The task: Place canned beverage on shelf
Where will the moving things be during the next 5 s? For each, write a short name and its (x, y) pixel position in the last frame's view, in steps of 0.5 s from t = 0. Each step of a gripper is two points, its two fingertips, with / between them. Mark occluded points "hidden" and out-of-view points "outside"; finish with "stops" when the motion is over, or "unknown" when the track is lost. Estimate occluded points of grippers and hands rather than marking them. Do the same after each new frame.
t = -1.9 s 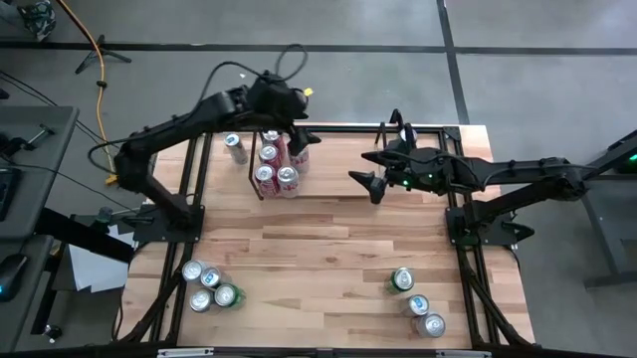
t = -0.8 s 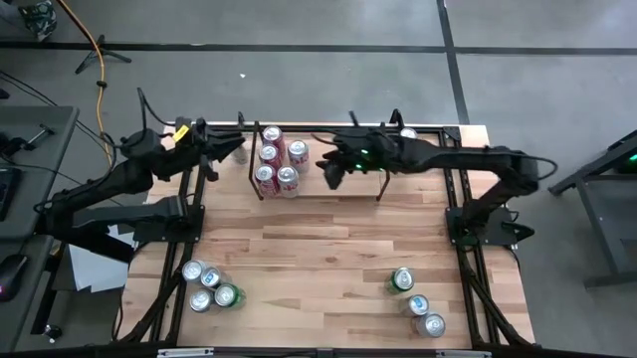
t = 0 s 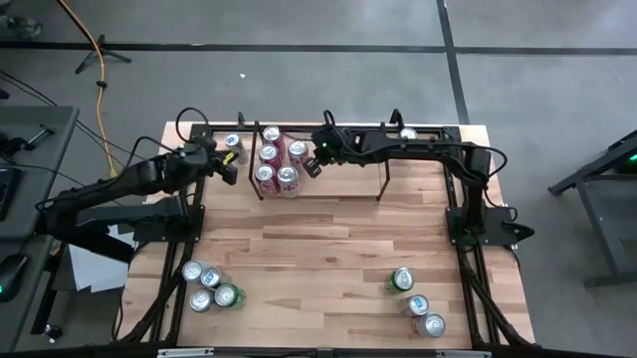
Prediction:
robot's left gripper: (232, 152)/(232, 152) (237, 164)/(237, 164) (241, 167)/(241, 167) (241, 167)/(241, 167) (243, 157)/(243, 157) (245, 131)/(245, 131) (257, 137)/(257, 137) (265, 147)/(265, 147) (260, 147)/(260, 147) (260, 134)/(260, 148) (267, 144)/(267, 159)
robot's right gripper: (314, 151)/(314, 151) (310, 146)/(310, 146) (302, 148)/(302, 148) (302, 152)/(302, 152) (317, 137)/(317, 137) (340, 130)/(340, 130) (377, 159)/(377, 159) (378, 162)/(378, 162) (374, 163)/(374, 163) (374, 161)/(374, 161) (375, 158)/(375, 158)

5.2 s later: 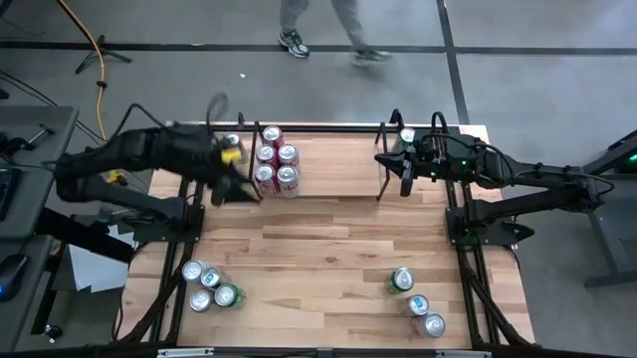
silver and red soda can: (204, 299) (204, 299) (204, 299) (203, 309) (201, 318) (204, 318) (286, 193) (311, 176) (313, 173) (315, 170) (318, 171)
robot's left gripper: (253, 185)/(256, 199) (204, 260)/(218, 279) (185, 291)/(199, 313) (193, 290)/(206, 311) (197, 295)/(204, 305) (191, 289)/(195, 300) (263, 177)/(267, 188) (295, 159)/(298, 171) (298, 153)/(301, 165) stops
robot's right gripper: (375, 157)/(375, 157) (364, 162)/(364, 162) (359, 164)/(359, 164) (359, 164)/(359, 164) (359, 164)/(359, 164) (359, 164)/(359, 164) (352, 167)/(352, 167) (339, 178)/(339, 163) (321, 188)/(323, 161) (306, 184)/(310, 157) (306, 181)/(309, 160)

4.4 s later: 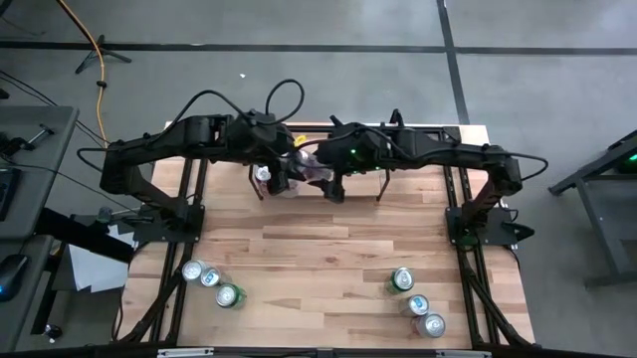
silver and red soda can: (315, 170) (317, 171) (320, 172) (323, 171) (325, 168) (328, 165) (325, 164) (319, 163) (312, 162) (312, 168) (312, 168)
robot's left gripper: (297, 151)/(299, 162) (298, 149)/(301, 162) (278, 148)/(283, 166) (268, 157)/(273, 172) (280, 165)/(284, 175) (303, 162)/(307, 176) (327, 169)/(330, 186) (331, 170)/(333, 185) (318, 163)/(322, 174) (306, 166)/(311, 177) (306, 164)/(312, 176)
robot's right gripper: (309, 184)/(313, 157) (306, 181)/(309, 160) (318, 182)/(321, 162) (327, 186)/(331, 167) (346, 194)/(350, 176) (328, 171)/(331, 157) (324, 172)/(326, 157) (322, 177)/(323, 162) (326, 176)/(328, 155) (326, 176)/(331, 150) (310, 181)/(313, 155)

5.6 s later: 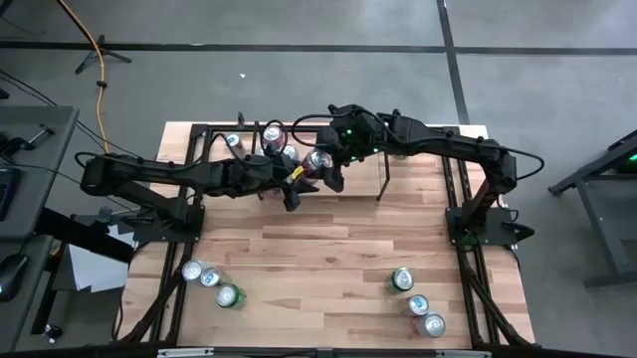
silver and red soda can: (314, 167) (318, 175) (352, 175) (326, 152) (318, 158) (321, 163) stops
robot's left gripper: (306, 164)/(312, 176) (307, 168)/(312, 188) (262, 148)/(270, 167) (234, 130)/(241, 145) stops
robot's right gripper: (309, 176)/(311, 158) (317, 181)/(318, 162) (351, 179)/(353, 160) (323, 154)/(328, 134) (316, 161)/(321, 144) (319, 170)/(318, 153) (322, 173)/(316, 155) (320, 175)/(315, 157) (318, 174)/(314, 156) (322, 173)/(315, 150) (325, 163)/(320, 137)

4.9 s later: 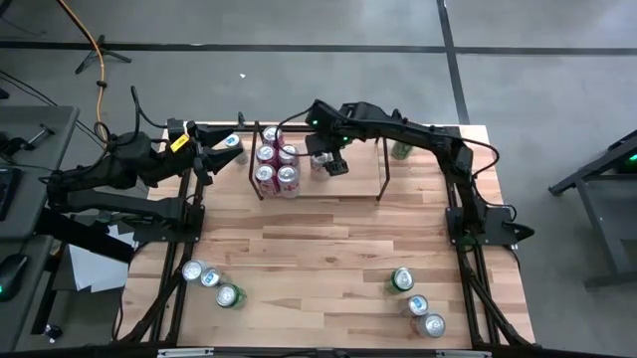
silver and red soda can: (320, 164) (320, 164) (320, 164) (319, 164) (318, 165) (311, 158) (304, 151) (297, 145) stops
robot's right gripper: (324, 165)/(317, 140) (344, 165)/(343, 139) (358, 192)/(361, 171) (340, 183)/(341, 181) (330, 172)/(330, 172) (318, 160)/(318, 160) (316, 147)/(316, 147) (307, 144)/(307, 144) (312, 136)/(312, 136) (310, 126)/(310, 126) (304, 132)/(304, 132)

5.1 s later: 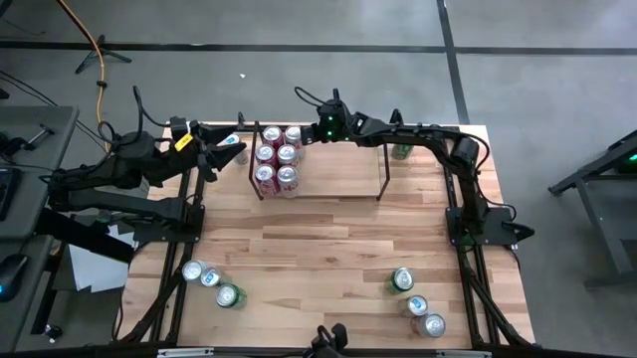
robot's left gripper: (237, 127)/(242, 141) (236, 126)/(242, 140) (236, 126)/(242, 140) (238, 129)/(242, 142) (245, 133)/(250, 149) (262, 142)/(263, 161) (272, 156)/(268, 175) (239, 123)/(250, 131) (210, 140)/(229, 140) (215, 135)/(234, 134) (220, 138)/(239, 137)
robot's right gripper: (304, 132)/(304, 132) (301, 131)/(301, 131) (301, 131)/(301, 131) (338, 124)/(338, 124) (372, 160)/(372, 160) (378, 159)/(378, 159) (378, 160)/(378, 160) (376, 162)/(376, 162) (366, 167)/(366, 167) stops

